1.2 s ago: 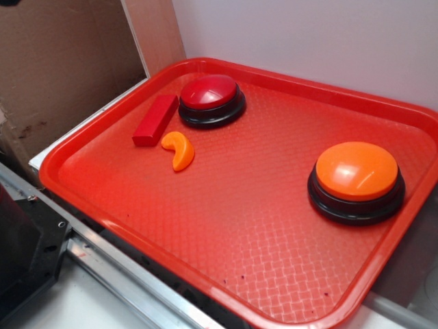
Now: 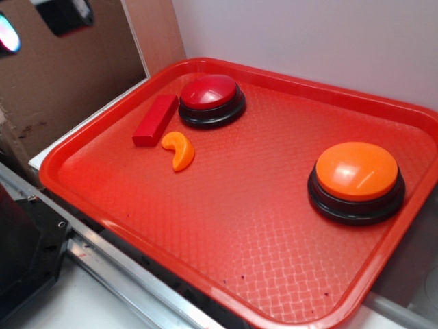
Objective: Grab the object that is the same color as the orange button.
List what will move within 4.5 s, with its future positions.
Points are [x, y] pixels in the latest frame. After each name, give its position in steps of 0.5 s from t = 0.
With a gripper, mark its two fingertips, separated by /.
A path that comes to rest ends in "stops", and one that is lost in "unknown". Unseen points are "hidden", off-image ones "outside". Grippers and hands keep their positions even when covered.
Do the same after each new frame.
orange crescent-shaped toy: [179, 150] [179, 150] [179, 150] [179, 150] [181, 149] [182, 149] [177, 147] [167, 139] [141, 105] [112, 80]
robot's right gripper: [25, 50]/[83, 29] [105, 101]/[158, 74] [152, 141]/[200, 118] [170, 159]/[215, 141] [181, 156]/[208, 144] [181, 155]/[206, 144] [181, 155]/[206, 143] [168, 139]/[192, 128] [144, 109]/[172, 99] [116, 72]/[144, 65]

